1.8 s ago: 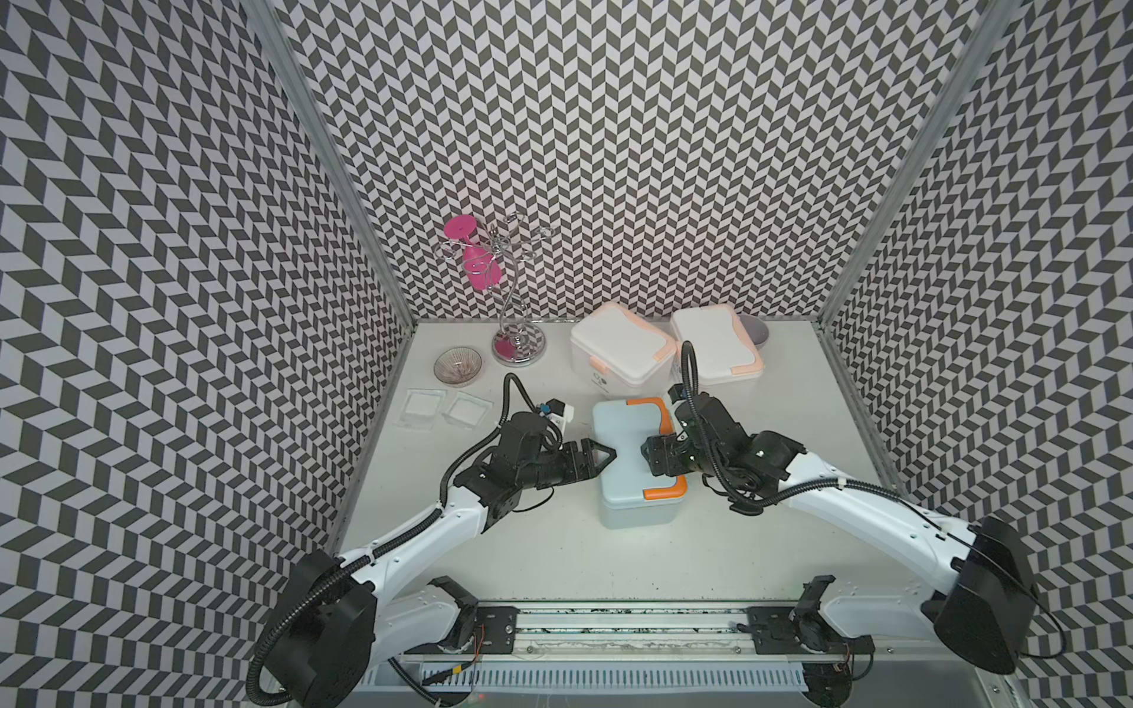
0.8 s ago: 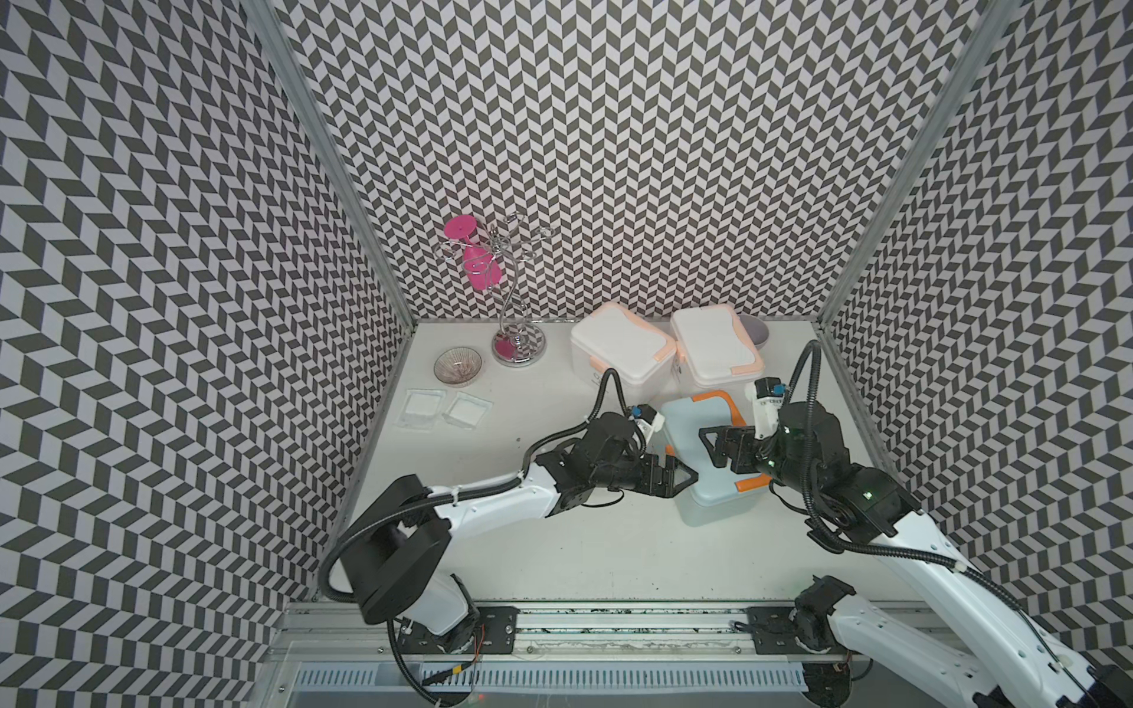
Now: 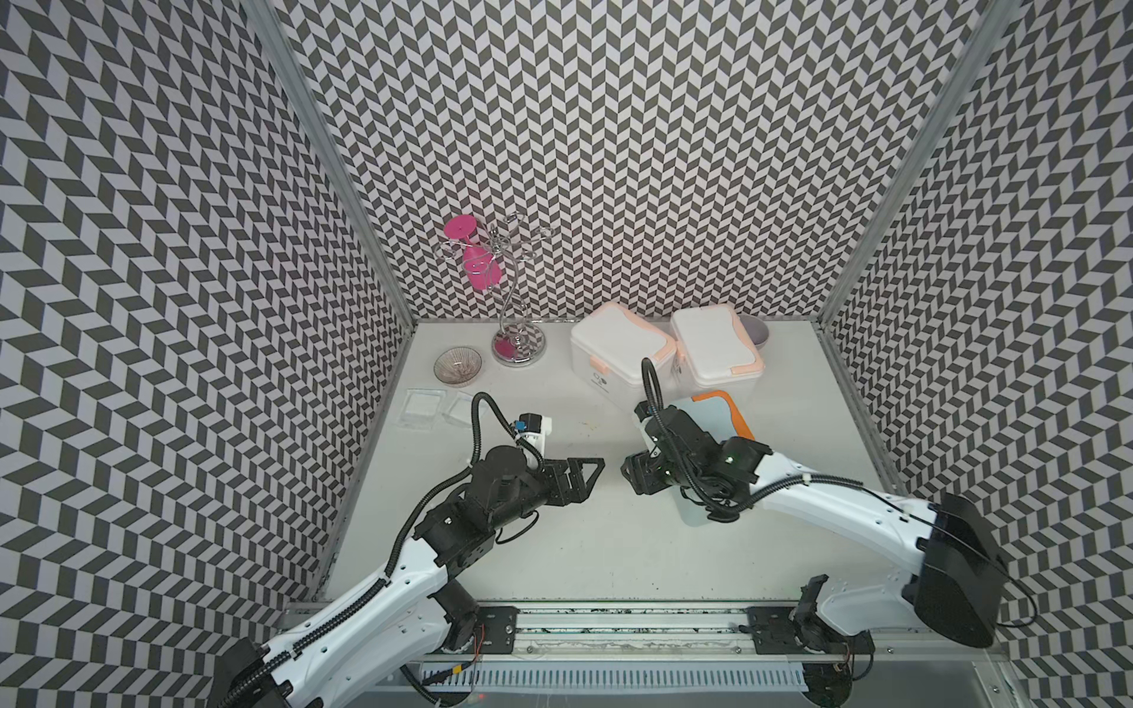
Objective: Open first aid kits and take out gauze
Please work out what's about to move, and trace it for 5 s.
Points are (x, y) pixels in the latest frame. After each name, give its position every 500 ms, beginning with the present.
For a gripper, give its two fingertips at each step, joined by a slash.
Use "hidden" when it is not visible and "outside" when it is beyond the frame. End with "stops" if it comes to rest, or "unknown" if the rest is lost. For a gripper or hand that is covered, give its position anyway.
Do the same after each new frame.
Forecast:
blue first aid kit with orange handle: (719, 457) (761, 439) (821, 438) (837, 437) stops
white first aid kit with peach trim: (623, 354) (623, 354) (623, 354) (623, 354) (623, 354) (624, 355) (624, 363) (627, 392) (641, 436) (648, 458) (650, 464)
robot's left gripper: (568, 463)/(602, 462) (563, 463)/(598, 461) (566, 466)/(601, 465) (566, 467)/(601, 467) (568, 450)/(604, 446) (574, 384)/(603, 372) (588, 374)/(614, 360) (594, 399)/(622, 387) (609, 467)/(641, 465) (583, 459)/(613, 458) (576, 463)/(605, 459)
robot's right gripper: (623, 468)/(652, 457) (681, 426)/(711, 429) (742, 417)/(775, 428) (753, 412)/(787, 427) (672, 353)/(702, 356) (629, 319)/(655, 317) (617, 331)/(641, 327) (634, 373)/(657, 371) (657, 447)/(683, 443) (675, 451)/(712, 447) (669, 437)/(708, 437)

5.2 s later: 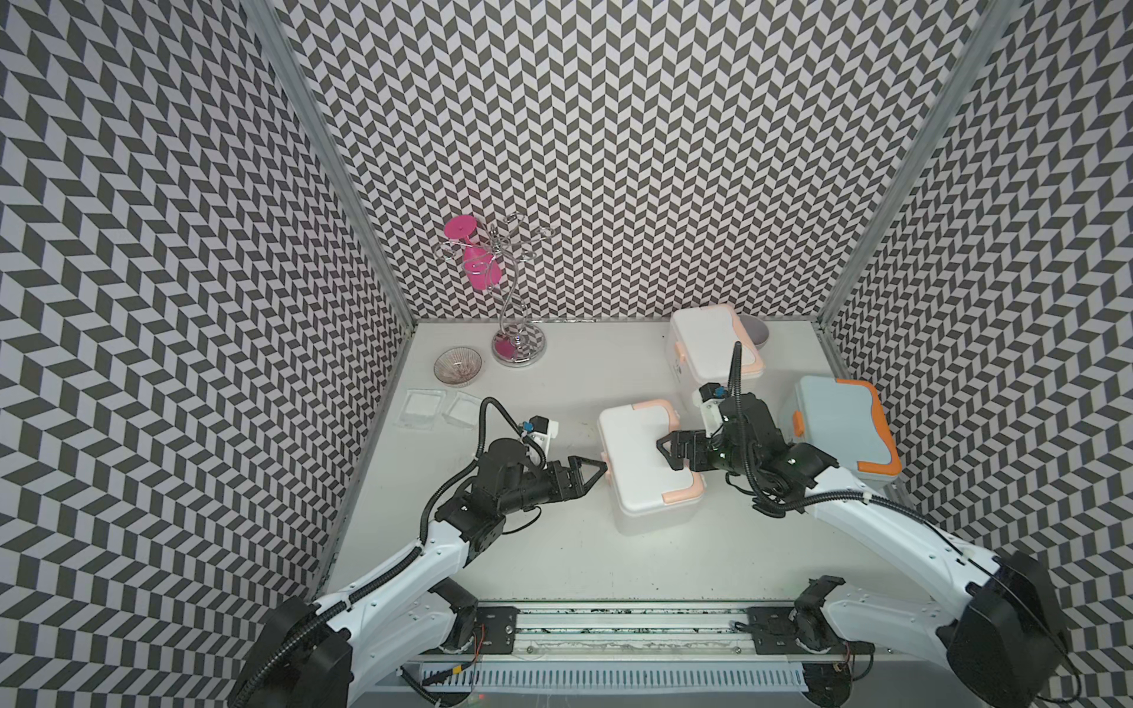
robot's left gripper: (580, 473)/(606, 467) (592, 476)/(614, 471) (605, 476)/(622, 470) (610, 472)/(625, 465) (608, 470)/(620, 462) (608, 472)/(618, 464) (608, 469)/(618, 459) (606, 466)/(615, 455) (601, 469)/(613, 457) (600, 468)/(620, 449) (610, 470)/(633, 452)

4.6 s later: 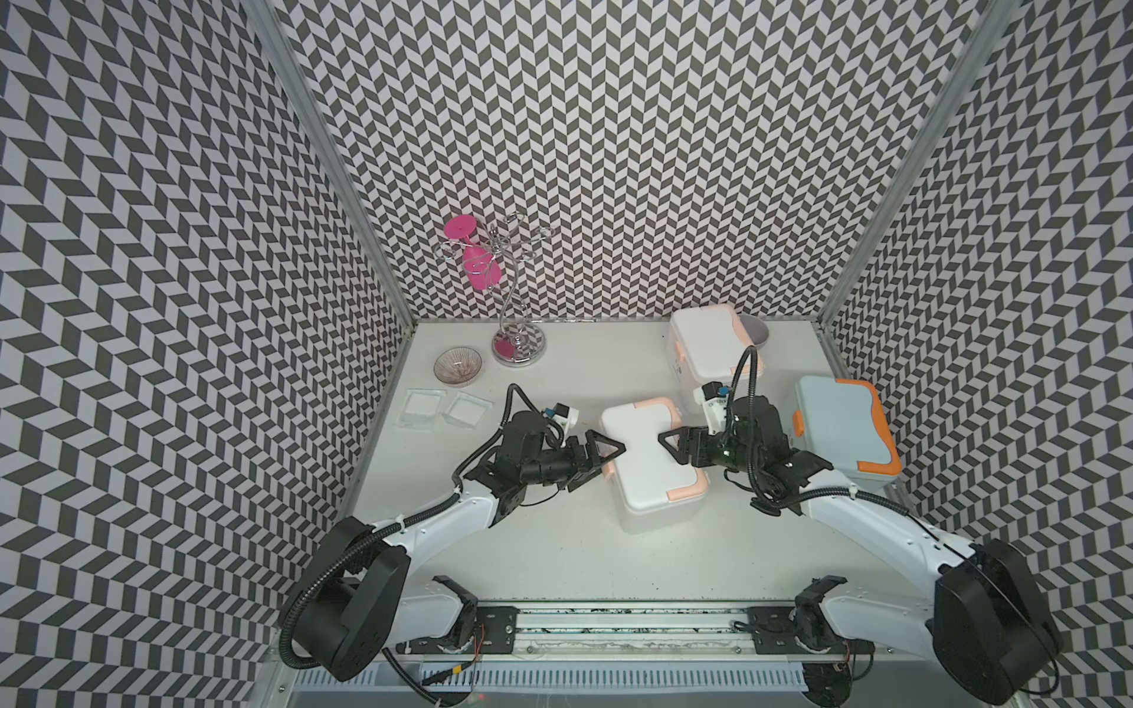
robot's left gripper: (604, 469)/(625, 449) (609, 470)/(632, 452) (606, 467)/(629, 449) (601, 459)/(628, 440) (600, 465)/(630, 451) (578, 474)/(608, 460) (565, 478)/(595, 462) (592, 466)/(626, 450) stops

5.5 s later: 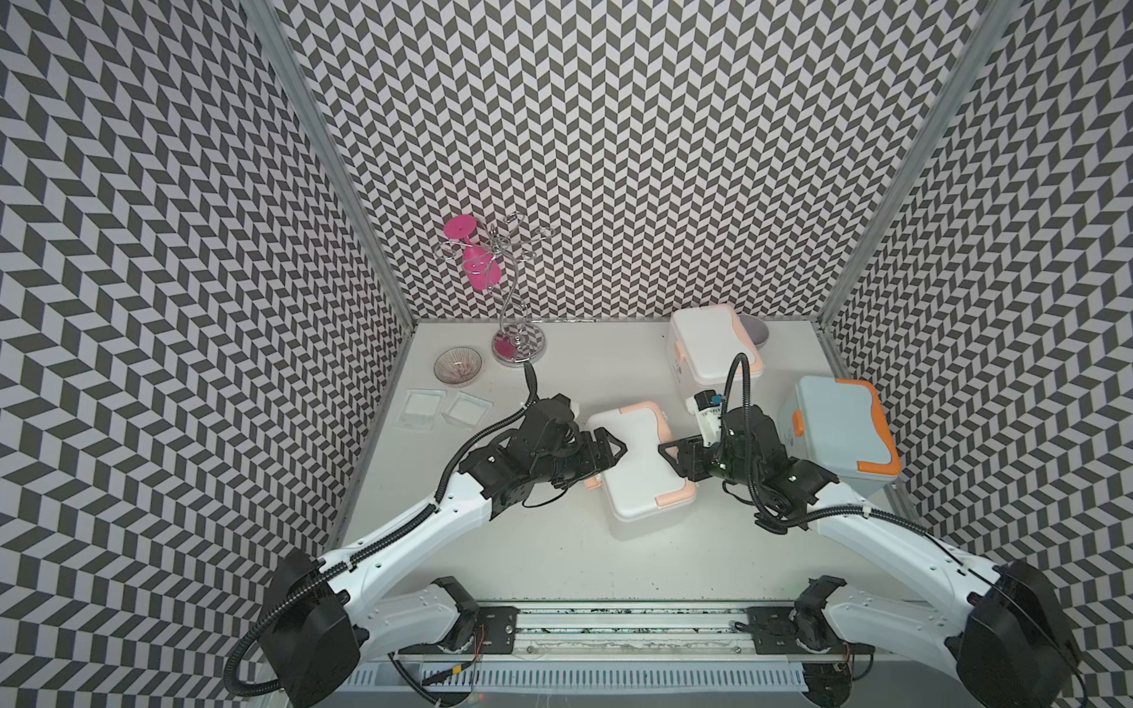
robot's left gripper: (594, 464)/(625, 448) (596, 467)/(628, 451) (598, 466)/(629, 450) (591, 452)/(620, 433) (603, 442)/(631, 425) (618, 435)/(646, 418) (641, 423)/(671, 408) (680, 412)/(714, 399) (703, 411)/(739, 400) (675, 411)/(711, 399) (617, 410)/(651, 399)
robot's right gripper: (658, 449)/(676, 445) (658, 449)/(676, 445) (656, 451)/(675, 446) (651, 456)/(669, 454) (651, 453)/(679, 451) (648, 456)/(674, 451) (662, 438)/(692, 437) (686, 439)/(716, 434) (687, 448)/(708, 439) (688, 439)/(705, 434) (699, 436)/(713, 434)

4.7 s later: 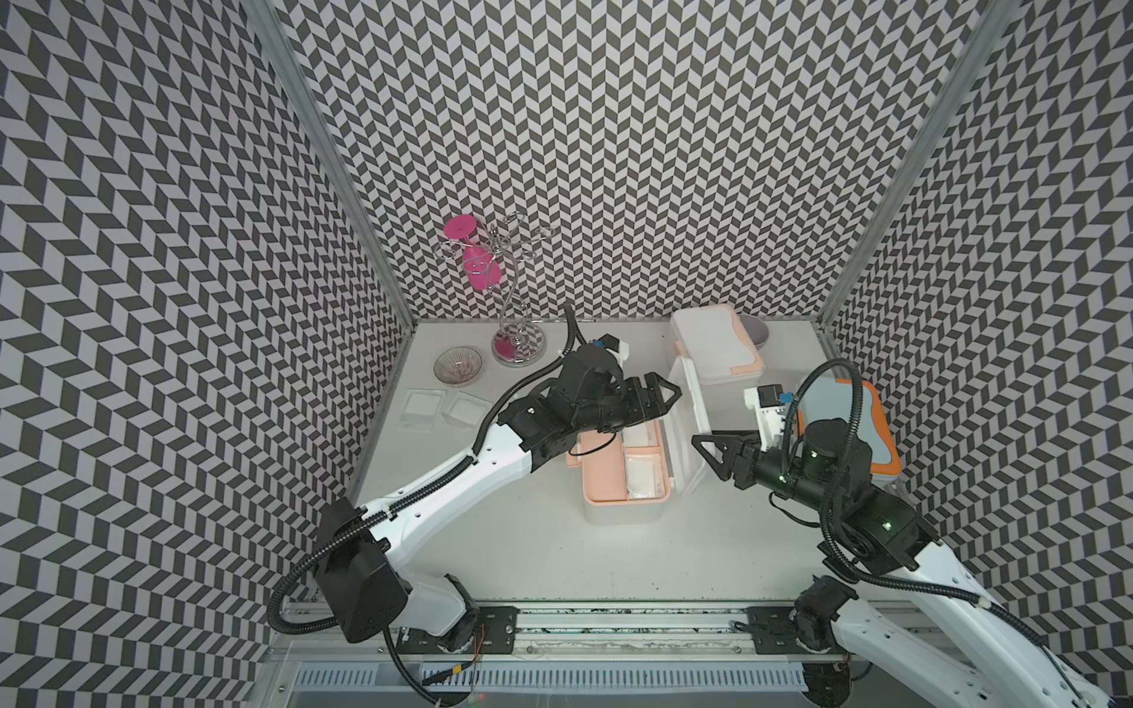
white gauze packet: (637, 430) (637, 430) (637, 430) (637, 430) (637, 430) (604, 421) (544, 413) (451, 427) (419, 448) (404, 453) (404, 453)
robot's left gripper: (646, 406)/(681, 392) (608, 415)/(637, 409) (620, 424)/(637, 422) (616, 425)/(635, 424) (621, 427)/(624, 426) (619, 414)/(620, 414) (518, 410)/(519, 409) (413, 437)/(413, 437) (398, 458)/(399, 457) (388, 461)/(389, 460) (387, 468)/(392, 452)

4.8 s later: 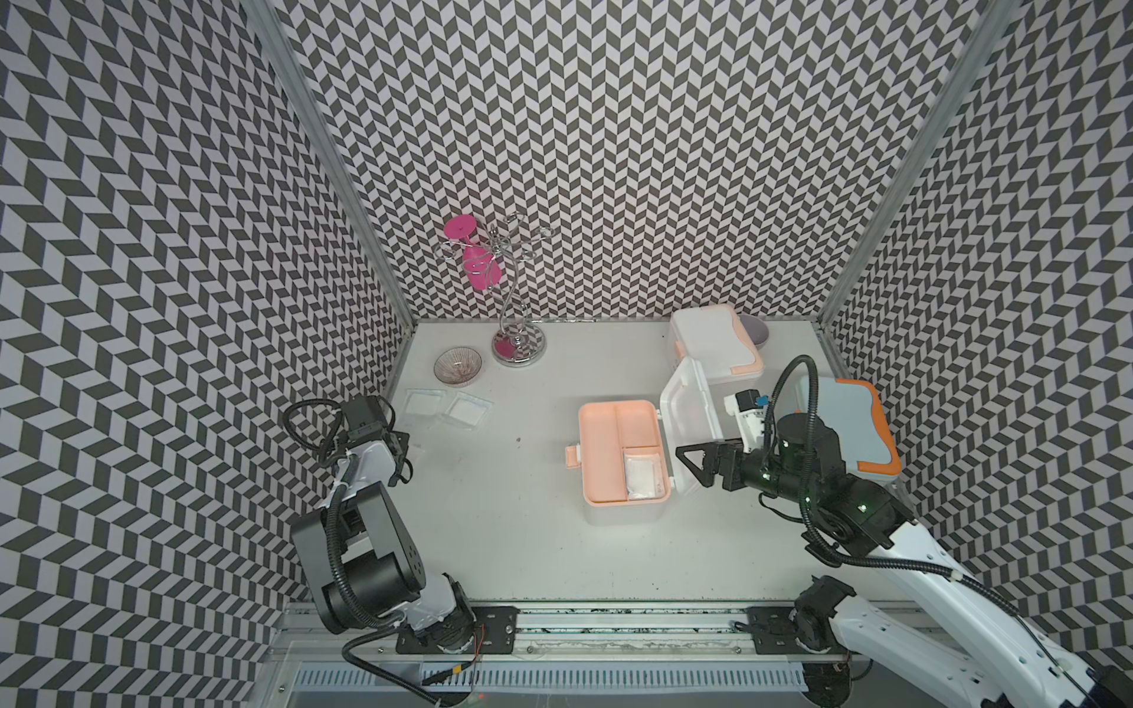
white gauze packet: (643, 474) (643, 474) (643, 474) hidden hidden hidden hidden (563, 431) (483, 451) (465, 463) (459, 459)
robot's left gripper: (388, 466)/(391, 456) (412, 428)/(431, 394) (546, 410)/(586, 396) (609, 468)/(645, 470) (617, 476)/(638, 478) (622, 476)/(629, 477) (625, 473)/(626, 473) (542, 428)/(543, 427) (443, 460)/(443, 460) (452, 468)/(452, 467) (438, 466)/(438, 465)

